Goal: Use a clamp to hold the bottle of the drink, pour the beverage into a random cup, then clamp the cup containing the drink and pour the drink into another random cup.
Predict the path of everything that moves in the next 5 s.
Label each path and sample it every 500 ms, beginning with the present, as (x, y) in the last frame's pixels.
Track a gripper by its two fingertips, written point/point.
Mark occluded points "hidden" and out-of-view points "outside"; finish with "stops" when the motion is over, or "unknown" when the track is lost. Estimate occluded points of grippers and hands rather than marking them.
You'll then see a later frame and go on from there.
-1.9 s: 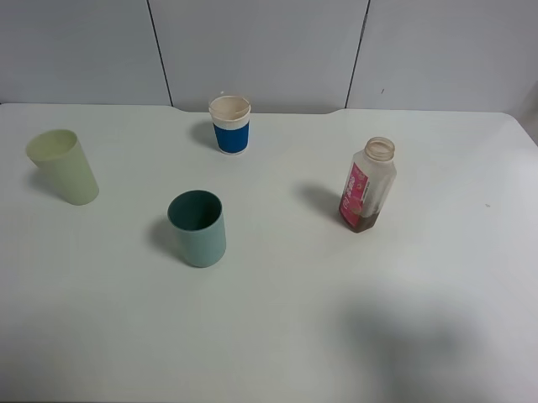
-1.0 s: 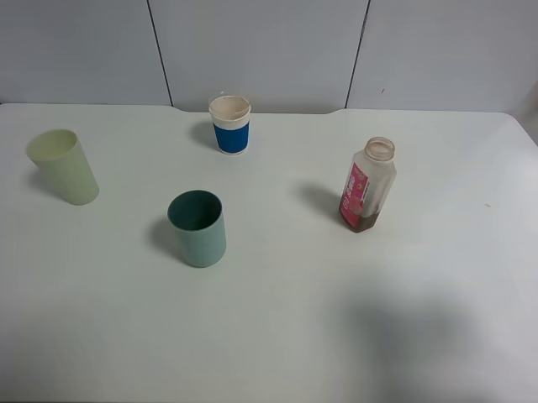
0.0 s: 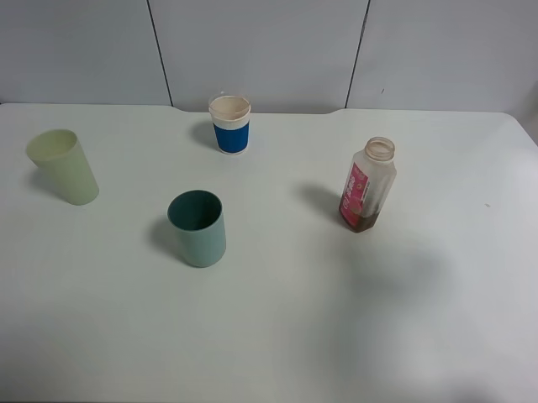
black robot gripper: outside (530, 220)/(536, 216) (516, 220)/(526, 210) (493, 219)/(507, 201) (466, 219)/(478, 202) (440, 220)/(449, 204) (419, 226)/(428, 213) (399, 227)/(413, 215) (393, 246)/(409, 236) (378, 278)/(390, 267) (373, 248)/(389, 241)

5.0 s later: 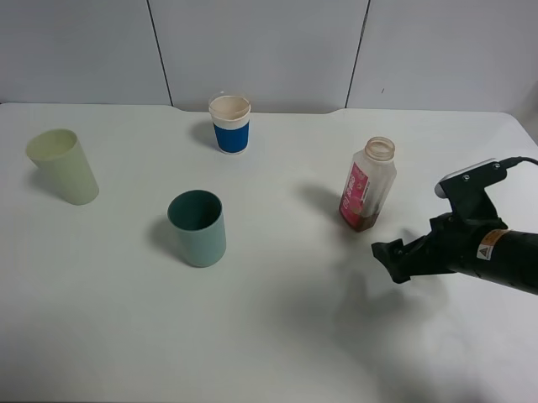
clear bottle with pink label: (367, 186) (367, 186) (367, 186) (368, 184) (367, 180) (369, 172) (369, 155) (380, 133) (385, 115) (361, 84) (334, 63)
black robot gripper: (372, 249)/(388, 242) (375, 232)/(393, 228) (363, 225)/(385, 219) (340, 212)/(379, 201) (341, 203)/(378, 194) (345, 191)/(379, 186) (343, 175)/(379, 171) (351, 157)/(388, 153) (355, 142)/(394, 136) (333, 115)/(372, 107) (311, 96)/(349, 86)

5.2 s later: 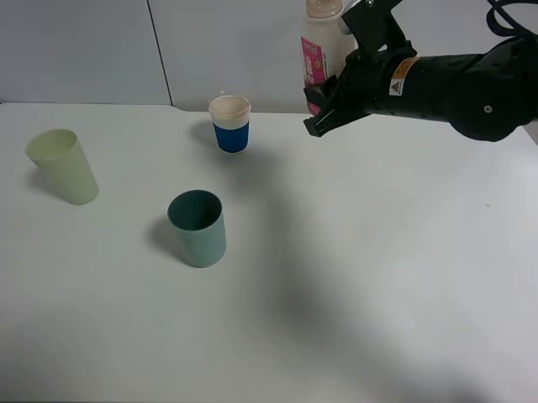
clear bottle with pink label: (327, 58) (320, 67) (314, 70) (301, 74) (281, 78) (258, 89) (243, 110) (246, 127) (248, 131) (248, 133) (239, 136)
black robot gripper: (305, 92)/(344, 81) (299, 99)/(339, 89) (294, 101)/(333, 91) (281, 104)/(321, 93) (264, 106)/(302, 94) (245, 116)/(280, 101) (237, 135)/(264, 112) (244, 150)/(263, 119) (248, 155)/(260, 118) (250, 157)/(257, 117) (244, 159)/(248, 119)

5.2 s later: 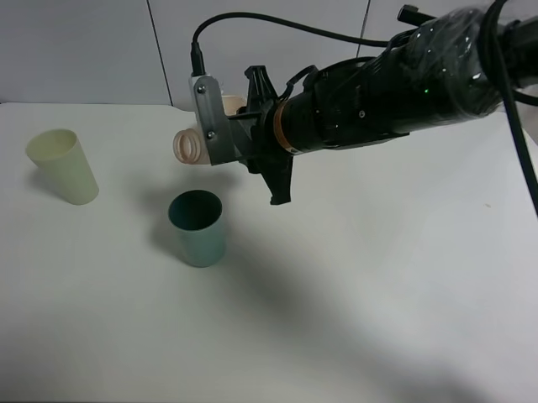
clear bottle with pink label: (235, 138) (234, 140) (232, 149) (233, 154) (235, 154) (233, 154) (230, 154) (218, 144) stops
black robot gripper: (241, 160)/(244, 119) (241, 163)/(241, 122) (242, 170)/(237, 129) (245, 174)/(234, 133) (248, 172)/(233, 132) (248, 170)/(229, 131) (249, 167)/(225, 131) (238, 158)/(212, 121) stops

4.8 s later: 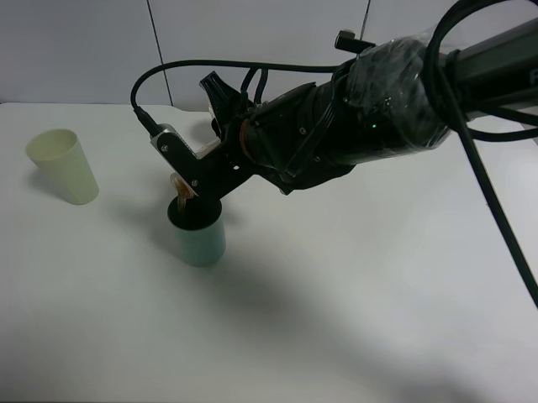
black robot gripper: (238, 154)/(210, 119) (238, 154)/(210, 119) (241, 151)/(211, 118) (243, 149)/(211, 118) (245, 145)/(211, 116) (242, 144)/(205, 117) (241, 141)/(203, 115) (240, 139)/(202, 114) (237, 140)/(199, 116) (236, 141)/(195, 120) (238, 137)/(195, 124)

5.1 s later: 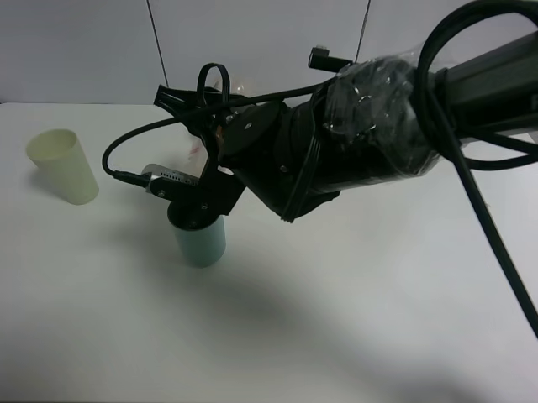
clear bottle with pink label: (214, 139) (211, 139) (206, 130) (202, 121) (214, 110) (225, 99) (237, 87) (259, 114) (291, 106) (306, 95) (312, 86)
black robot gripper: (239, 135)/(195, 124) (236, 134)/(192, 125) (225, 139)/(204, 112) (215, 142)/(216, 101) (219, 131)/(231, 99) (223, 120)/(246, 97) (226, 109)/(261, 95) (246, 142)/(281, 125) (275, 134)/(311, 121) (289, 121)/(324, 111) (294, 112)/(330, 103)

